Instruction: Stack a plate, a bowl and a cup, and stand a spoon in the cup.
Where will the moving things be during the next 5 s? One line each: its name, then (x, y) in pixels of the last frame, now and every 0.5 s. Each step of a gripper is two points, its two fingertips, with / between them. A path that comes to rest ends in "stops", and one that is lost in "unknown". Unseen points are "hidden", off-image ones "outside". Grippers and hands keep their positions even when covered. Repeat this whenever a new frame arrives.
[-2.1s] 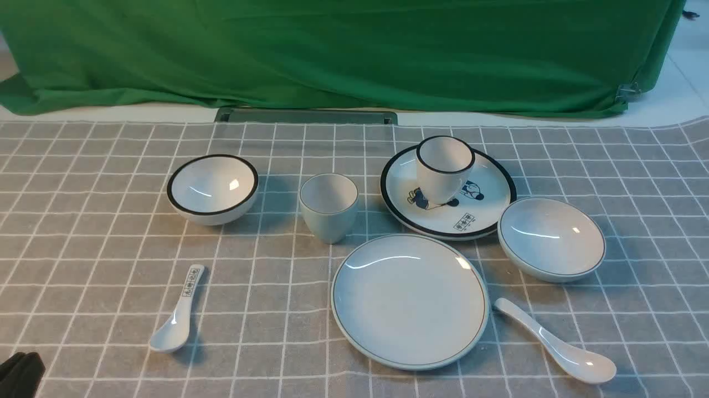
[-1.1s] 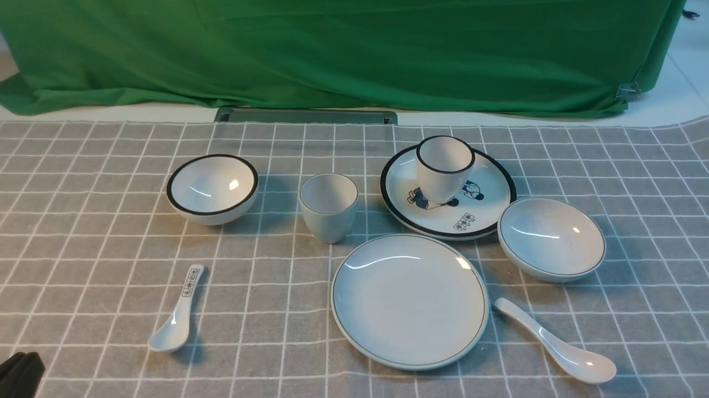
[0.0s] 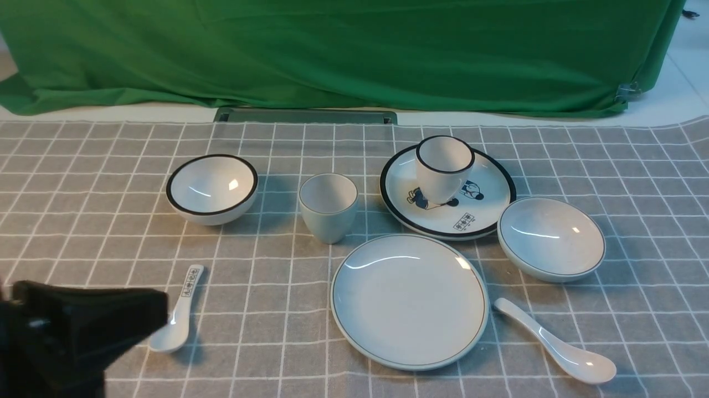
white bowl with thin rim line: (552, 239) (552, 239) (552, 239) (552, 239) (553, 238) (544, 231) (489, 248) (427, 289) (423, 293) stops
robot's left gripper: (143, 305)/(144, 306) (170, 301)/(172, 302) (175, 308)/(177, 309) (172, 318)/(174, 320) (172, 317)/(174, 319) (173, 318)/(174, 319) (171, 308)/(172, 310) (171, 310)/(172, 311) (172, 313)/(173, 315) (223, 260)/(224, 262) (326, 184)/(330, 188)
robot's right gripper: outside outside (683, 285)/(701, 279) (552, 272)/(574, 251) (513, 275)/(532, 249) (529, 259)/(532, 254) (416, 297)/(420, 291) (388, 318)/(392, 312) (375, 315)/(405, 280) (449, 221)/(456, 213) (693, 278)/(702, 269)

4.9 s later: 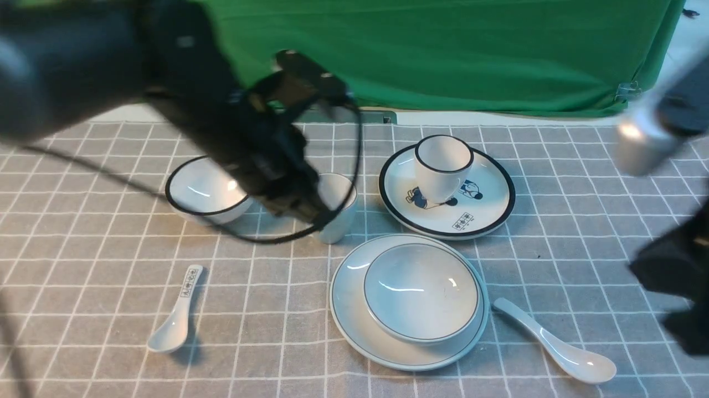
plain white cup: (329, 207) (327, 206) (340, 215) (377, 240) (414, 264) (422, 277) stops
plain white spoon: (558, 344) (558, 344) (558, 344) (558, 344) (558, 344) (558, 344) (558, 344) (560, 344) (562, 344) (566, 345) (470, 208)
robot's left gripper: (316, 198)/(317, 199) (339, 181)/(357, 203) (338, 218)/(339, 221) (436, 255)/(437, 259) (436, 284)/(437, 287) (432, 292)/(437, 311) (443, 179)/(467, 220) (316, 182)/(316, 183) (246, 233)/(247, 234) (247, 237)/(248, 238) (247, 248)/(248, 249)
robot's right gripper: (659, 264)/(667, 255) outside outside outside outside outside (704, 333)/outside (557, 328)/(576, 310) (513, 332)/(534, 314) (525, 323)/(534, 315) (463, 163)/(478, 154)

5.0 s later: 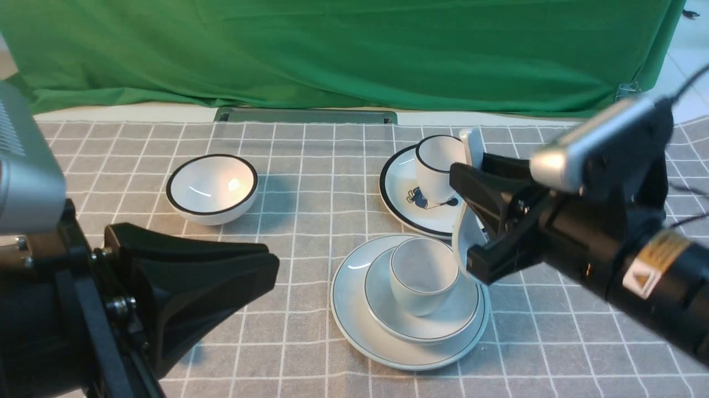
plain white spoon: (470, 208) (421, 227) (413, 244) stops
robot's left gripper: (247, 248)/(248, 249) (247, 250)/(248, 251) (247, 250)/(248, 251) (217, 229)/(218, 230) (193, 338)/(194, 340) (214, 397)/outside outside outside outside (66, 300)/(68, 300) (27, 367)/(28, 367)
robot's right gripper: (463, 163)/(478, 154) (414, 191)/(427, 185) (399, 218)/(413, 211) (409, 214)/(440, 197) (564, 361)/(569, 356) (604, 383)/(609, 375) outside outside outside stops

